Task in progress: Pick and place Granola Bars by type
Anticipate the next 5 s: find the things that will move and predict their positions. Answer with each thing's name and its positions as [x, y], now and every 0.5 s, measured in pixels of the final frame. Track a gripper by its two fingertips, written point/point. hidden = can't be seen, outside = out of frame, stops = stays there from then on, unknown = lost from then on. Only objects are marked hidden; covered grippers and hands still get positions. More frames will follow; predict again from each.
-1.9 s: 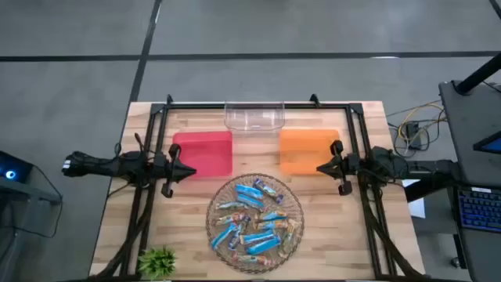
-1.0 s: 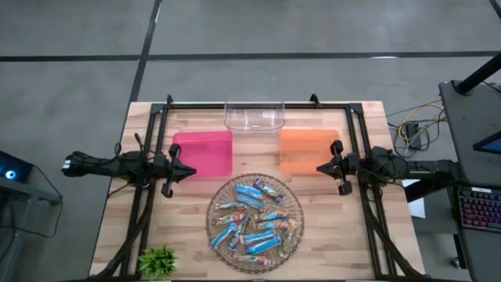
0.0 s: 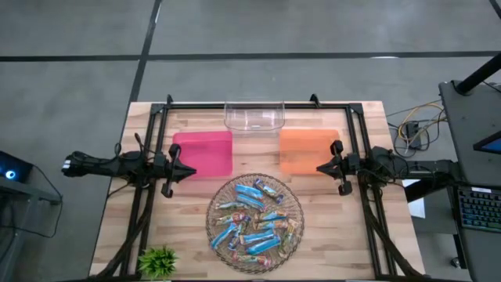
robot's left gripper: [198, 174]/[198, 174] [198, 174]/[198, 174] [198, 174]/[198, 174] [193, 168]/[193, 168] [178, 154]/[178, 154] [158, 139]/[157, 139] [186, 134]/[186, 135] [210, 141]/[210, 141] [209, 132]/[209, 133] [208, 131]/[208, 131] [216, 138]/[216, 139]
robot's right gripper: [316, 169]/[316, 169] [316, 169]/[316, 169] [316, 169]/[316, 169] [326, 161]/[326, 161] [332, 155]/[332, 155] [358, 131]/[358, 131] [341, 122]/[341, 122] [318, 122]/[318, 122] [304, 130]/[304, 130] [300, 131]/[300, 131] [296, 143]/[296, 143]

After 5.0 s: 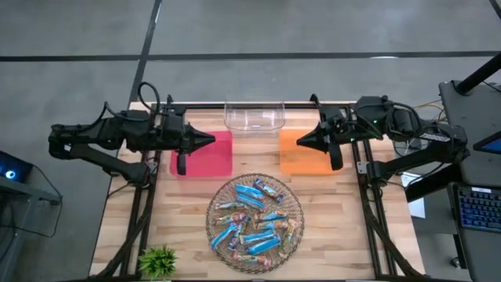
robot's right gripper: [296, 143]/[296, 143] [287, 170]/[287, 170] [277, 181]/[277, 181] [269, 186]/[269, 186] [264, 192]/[264, 192] [270, 195]/[270, 195] [273, 191]/[273, 191] [271, 181]/[271, 181] [272, 181]/[272, 181] [273, 188]/[273, 188] [272, 195]/[272, 195]

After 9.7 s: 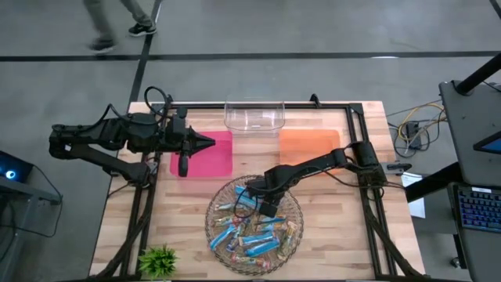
robot's right gripper: [272, 200]/[273, 197] [271, 197]/[272, 194] [262, 191]/[263, 188] [261, 165]/[262, 163] [267, 130]/[269, 127] [273, 112]/[275, 110] [265, 107]/[268, 105] [264, 107]/[267, 106] [267, 108]/[269, 107] [271, 114]/[273, 114] [271, 115]/[274, 115]

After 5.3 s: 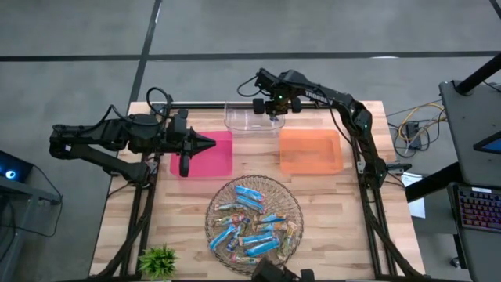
dark blue wrapped granola bar: [271, 109] [268, 117] [267, 122] stops
robot's left gripper: [216, 143]/[216, 143] [216, 143]/[216, 143] [216, 143]/[216, 143] [216, 143]/[216, 143] [216, 144]/[216, 144] [221, 150]/[221, 150] [231, 161]/[231, 161] [238, 197]/[237, 198] [232, 204]/[232, 204] [224, 219]/[224, 219] [224, 217]/[224, 217]
robot's right gripper: [270, 115]/[274, 115] [267, 118]/[274, 117] [266, 122]/[268, 121] [262, 149]/[262, 149] [271, 165]/[271, 165] [282, 186]/[282, 186] [287, 195]/[287, 195] [290, 195]/[290, 195] [291, 195]/[291, 195] stops

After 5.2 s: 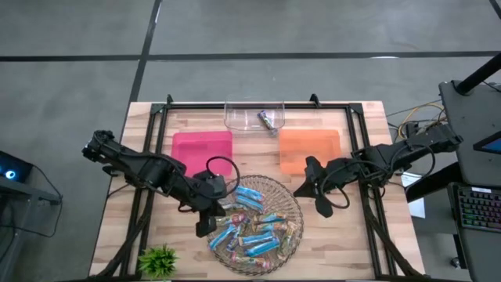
robot's left gripper: [224, 214]/[224, 214] [218, 216]/[218, 216] [221, 219]/[221, 219] [228, 226]/[228, 226] [222, 225]/[222, 225] [219, 222]/[219, 224] stops
robot's right gripper: [294, 195]/[294, 195] [294, 195]/[294, 195] [294, 195]/[294, 195] [295, 197]/[295, 197] [308, 198]/[308, 198] [314, 187]/[314, 187] [313, 186]/[313, 186] stops

